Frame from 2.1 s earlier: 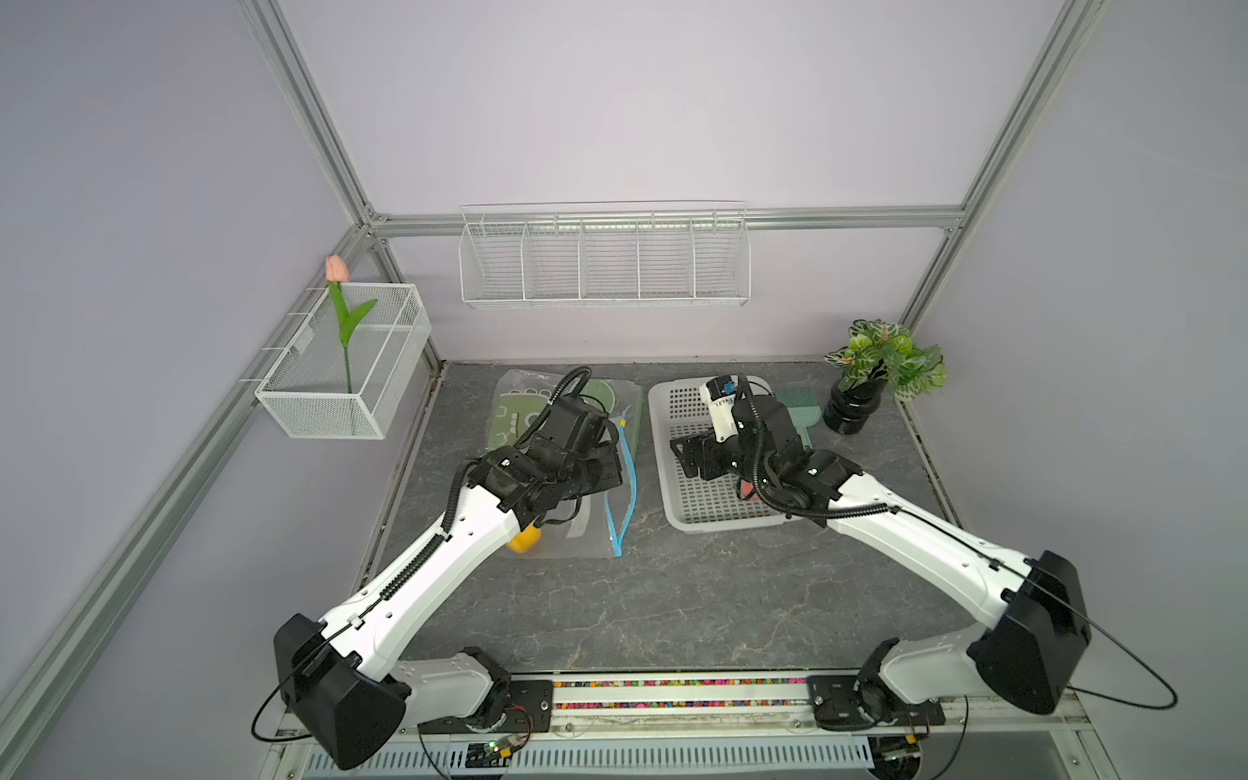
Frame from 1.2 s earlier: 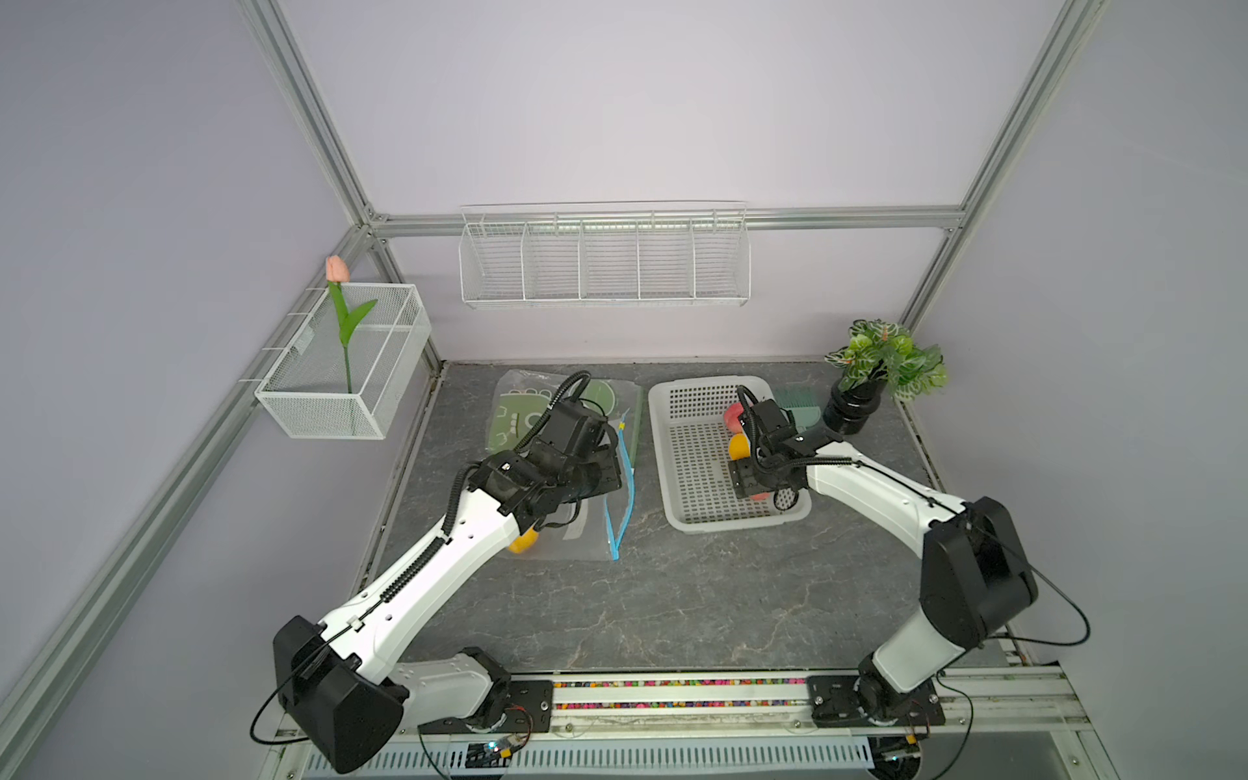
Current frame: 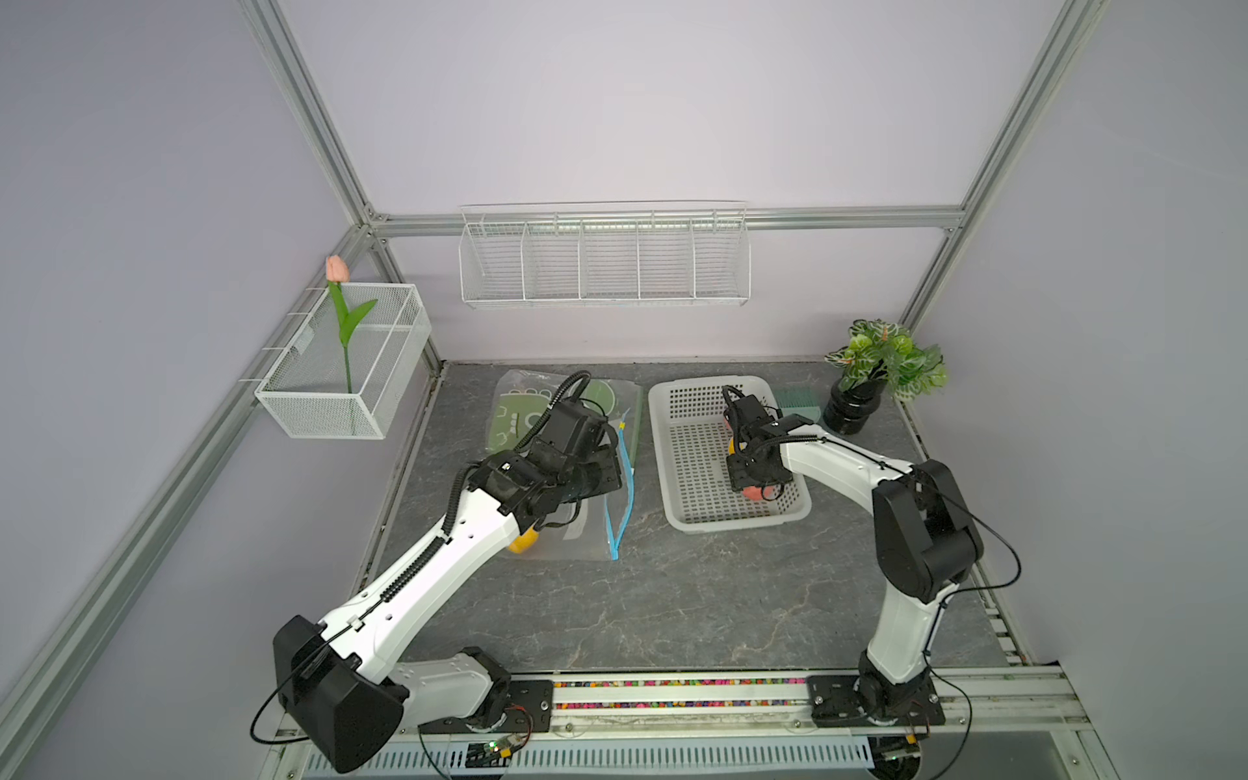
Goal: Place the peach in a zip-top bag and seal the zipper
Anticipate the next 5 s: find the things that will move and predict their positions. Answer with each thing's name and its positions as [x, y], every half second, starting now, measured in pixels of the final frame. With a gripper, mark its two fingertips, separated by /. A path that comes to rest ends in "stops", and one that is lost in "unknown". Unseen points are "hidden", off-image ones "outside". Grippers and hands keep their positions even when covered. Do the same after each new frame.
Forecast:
pink peach: [755, 486] [739, 466] [686, 445] [650, 454] [643, 462] [640, 475] [636, 491] [630, 489] [601, 502] [567, 518] [564, 521]
yellow peach: [523, 536] [525, 536] [530, 534] [530, 534] [530, 535] [534, 529] [544, 517] [546, 519] [541, 525] stops
robot's right gripper: [739, 477]/[771, 472] [726, 458]/[755, 458] [677, 443]/[698, 437] [638, 453]/[654, 446] [633, 460]/[648, 454] [633, 476]/[650, 471] [619, 486]/[635, 480] [614, 478]/[636, 472] [610, 480]/[636, 471] [627, 472]/[654, 458] [694, 447]/[733, 440]

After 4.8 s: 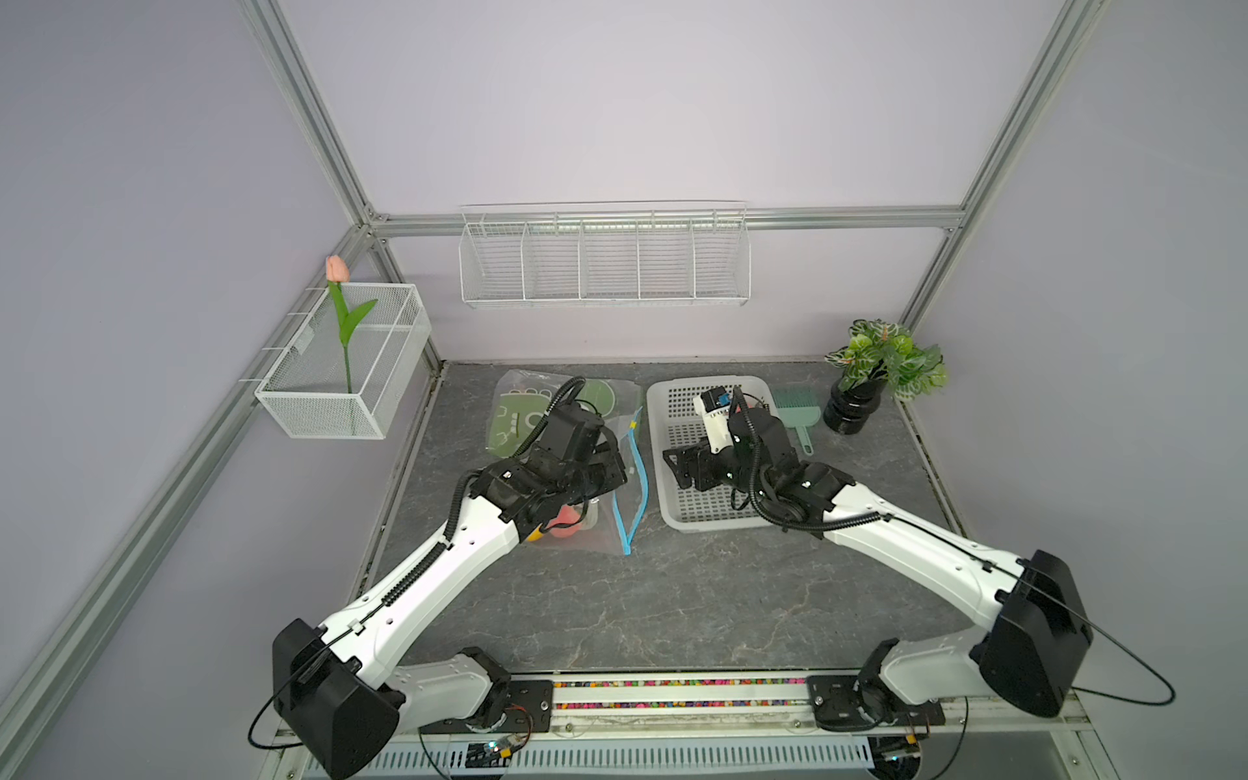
yellow-orange peach: hidden hidden hidden [747, 454] [747, 455] [733, 456] [697, 455] [662, 454] [646, 465] [642, 477] [635, 491]
robot's right gripper: [665, 452]/[701, 441] [715, 445]/[754, 441] [724, 440]/[760, 437] [724, 440]/[760, 436] [728, 440]/[758, 437] [726, 439]/[756, 438] [704, 432]/[728, 428] [656, 449]/[671, 439] [638, 465]/[650, 455] [633, 472]/[648, 465] [621, 487]/[636, 479]

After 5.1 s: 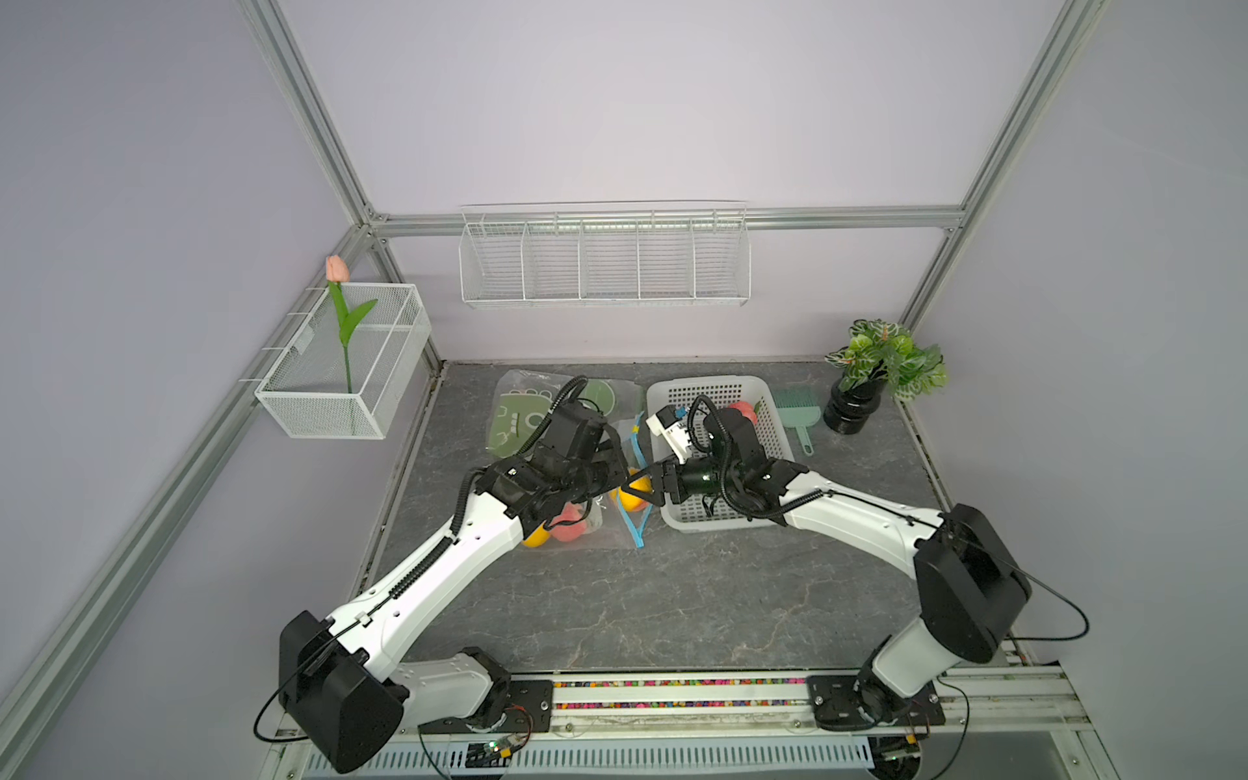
yellow-orange peach: [634, 493] [627, 490] [623, 493] [610, 504] [584, 525] stops
robot's right gripper: [621, 487]/[636, 479] [612, 483]/[631, 476] [610, 484]/[632, 474] [620, 484]/[646, 471] [627, 482]/[653, 466] [690, 435]/[725, 426] [709, 421]/[743, 412] [715, 410]/[749, 399] [718, 412]/[752, 399] [720, 416]/[752, 403] [721, 421]/[750, 413]

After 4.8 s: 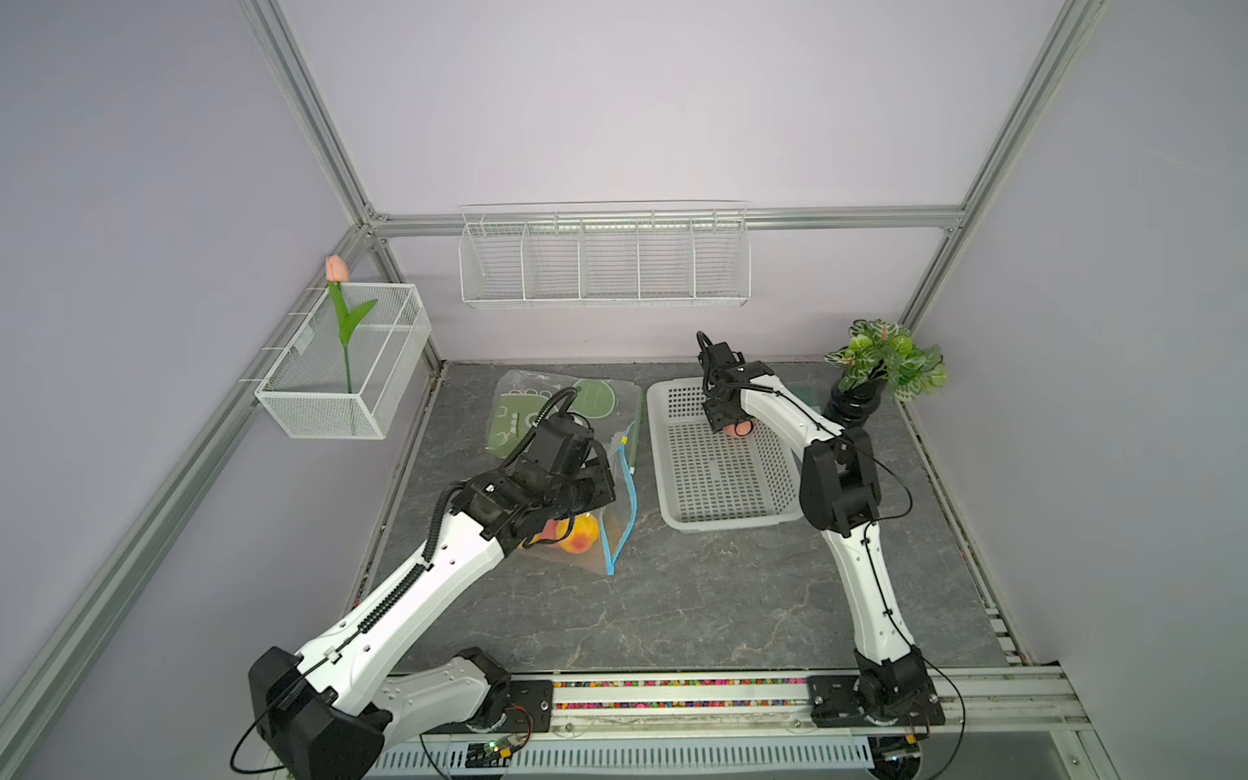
pink peach with green leaf: [737, 423] [719, 428] [697, 437] [653, 461] [636, 479] [631, 495] [627, 499] [621, 498] [615, 502] [610, 509] [608, 516]
robot's right gripper: [720, 415]/[749, 405] [714, 417]/[744, 411] [682, 430]/[704, 423] [643, 459]/[656, 448] [622, 477]/[633, 467] [616, 493]/[629, 485] [607, 488]/[621, 481] [594, 490]/[615, 483] [590, 493]/[616, 481] [608, 481]/[637, 463] [622, 478]/[643, 464]

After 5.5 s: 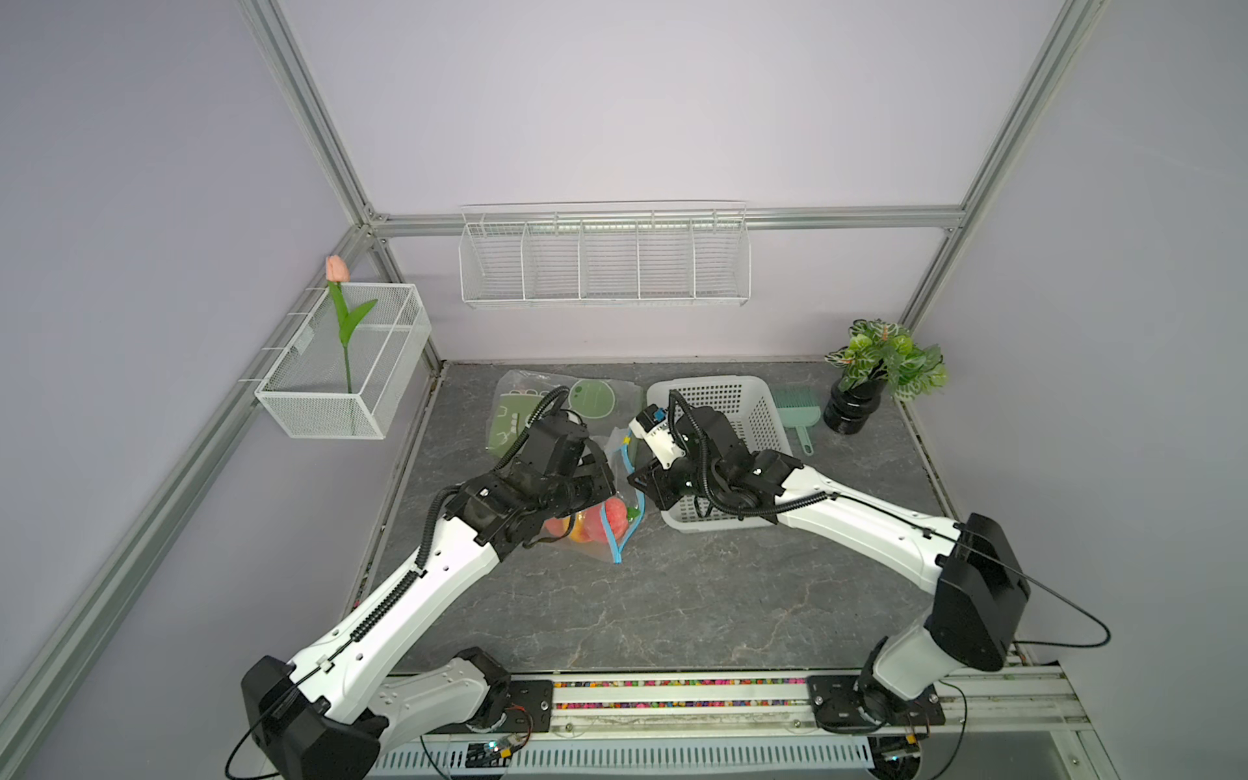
clear zip-top bag with blue zipper: [583, 495] [580, 497] [582, 500] [582, 503] [581, 505] [585, 516] [588, 523] [590, 525] [592, 526] [594, 531] [597, 536]
pink peach: [556, 521] [553, 521] [552, 522] [562, 522] [575, 521] [580, 532] [582, 540] [584, 540] stops
yellow-orange peach: [585, 523] [580, 524] [581, 526] [579, 527] [577, 528] [578, 540] [580, 548] stops
pink peach with green leaf: [606, 519] [603, 520] [607, 524] [604, 526] [599, 528] [596, 539] [599, 549] [601, 550] [601, 551] [602, 557] [604, 562]
robot's left gripper: [610, 476]/[610, 476] [605, 479]/[606, 479] [613, 482]/[613, 482] [607, 480]/[607, 480] [606, 484]/[607, 484] [599, 498]/[600, 498] [607, 503]/[608, 503] [609, 502]/[610, 502] [611, 503]/[612, 503] [588, 470]/[620, 481] [613, 461]/[642, 480]
robot's right gripper: [628, 479]/[634, 474] [630, 473]/[634, 470] [625, 484]/[636, 475] [630, 481]/[631, 480] [625, 487]/[644, 470] [675, 486]/[690, 457] [659, 484]/[665, 449] [651, 478]/[653, 457] [651, 479]/[651, 472] stops

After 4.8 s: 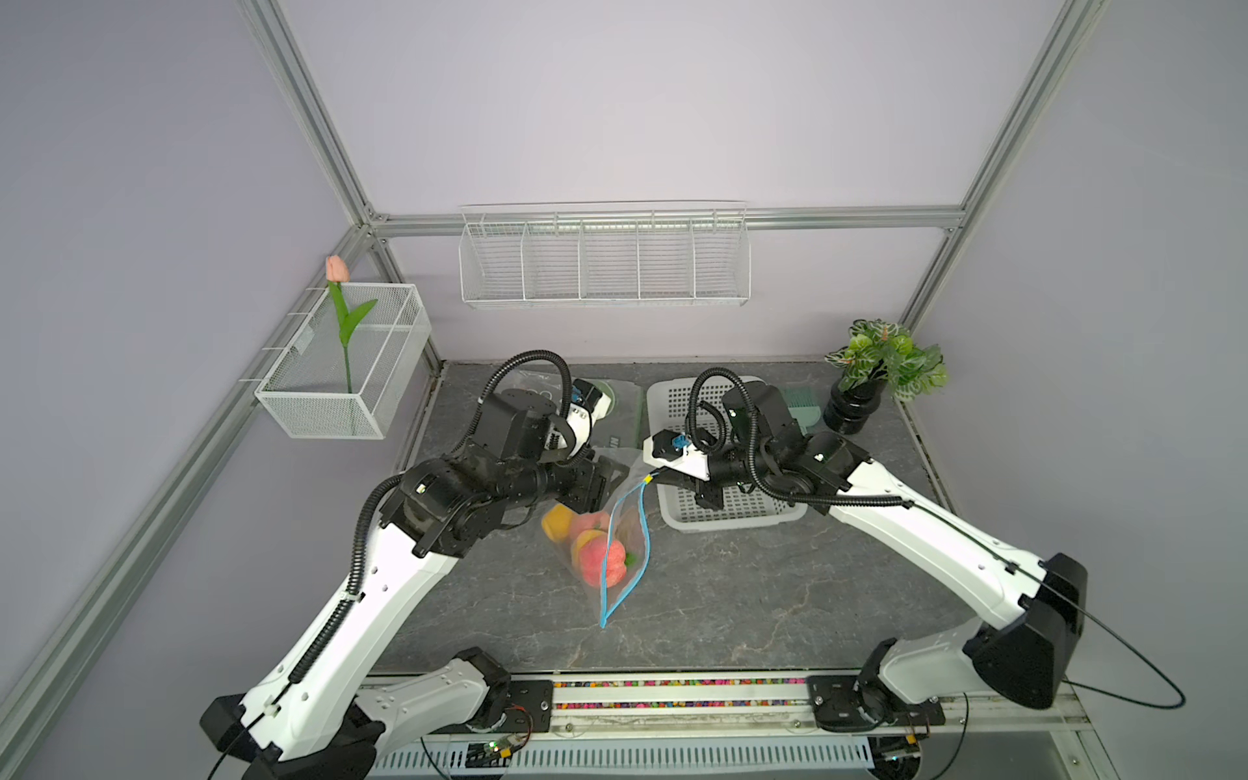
clear zip-top bag with blue zipper: [597, 534] [599, 538] [596, 537] [592, 536] [594, 539] [596, 539] [594, 524] [594, 507] [599, 495] stops
pink peach: [591, 530] [587, 534] [587, 537] [584, 540] [587, 542] [587, 539] [584, 528] [592, 512] [605, 499] stops
pink peach with green leaf: [606, 562] [601, 564] [595, 561] [588, 561] [593, 563] [593, 561] [583, 545] [574, 531] [577, 524] stops
robot's left gripper: [595, 456]/[627, 472] [627, 467]/[653, 488] [626, 468]/[642, 482] [626, 467]/[640, 480] [638, 475]/[642, 479] [638, 475]/[641, 477] [631, 469]/[634, 471] [615, 467]/[618, 469] [591, 482]/[594, 484] [574, 493]/[577, 495] [566, 500]/[569, 502]
robot's right gripper: [650, 479]/[650, 477] [648, 480]/[648, 478] [643, 479]/[643, 477] [642, 485]/[642, 483] [640, 487]/[640, 486] [643, 480]/[643, 479] [649, 464]/[650, 462] [650, 441]/[651, 440] [659, 423]/[660, 422] stops

